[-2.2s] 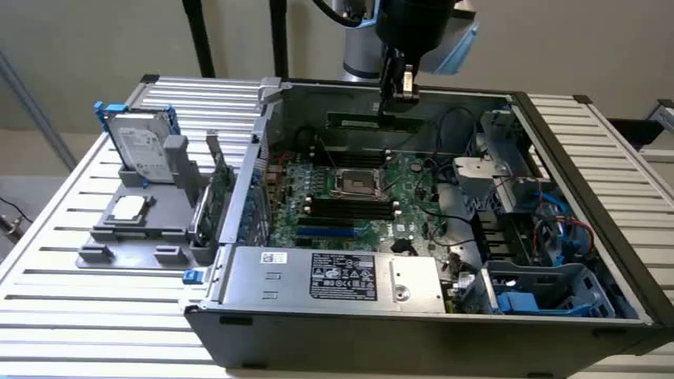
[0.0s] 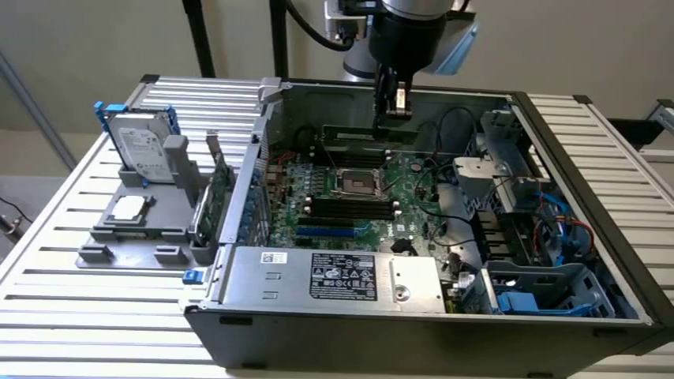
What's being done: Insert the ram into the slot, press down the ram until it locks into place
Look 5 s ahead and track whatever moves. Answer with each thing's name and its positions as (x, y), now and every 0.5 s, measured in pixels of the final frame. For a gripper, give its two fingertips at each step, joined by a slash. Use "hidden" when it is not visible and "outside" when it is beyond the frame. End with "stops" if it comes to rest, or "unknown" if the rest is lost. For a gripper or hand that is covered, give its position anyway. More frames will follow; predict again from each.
green RAM stick: (370, 136) (365, 142) (361, 147) (358, 153) (356, 157) (356, 162) (355, 167) (355, 172) (354, 177) (354, 182) (354, 187)
gripper: (379, 133)/(379, 135) (375, 140)/(375, 142) (370, 146)/(370, 148) (366, 151)/(366, 153) (364, 156)/(365, 158) (363, 161)/(364, 162) (363, 166)/(363, 167) (362, 171)/(362, 173) (361, 177)/(362, 179) (361, 182)/(361, 184) (361, 186)/(361, 188)

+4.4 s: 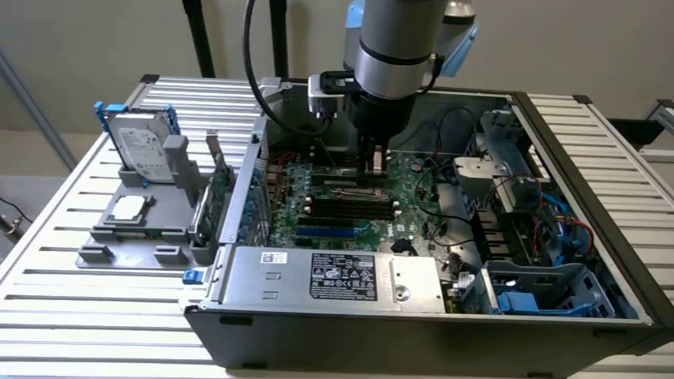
green RAM stick: (354, 181) (354, 186) (354, 191) (353, 195) (353, 198) (353, 199) stops
gripper: (361, 181)/(361, 183) (361, 185)/(361, 187) (360, 190)/(361, 191) (360, 194)/(360, 196) (360, 197)/(360, 199) stops

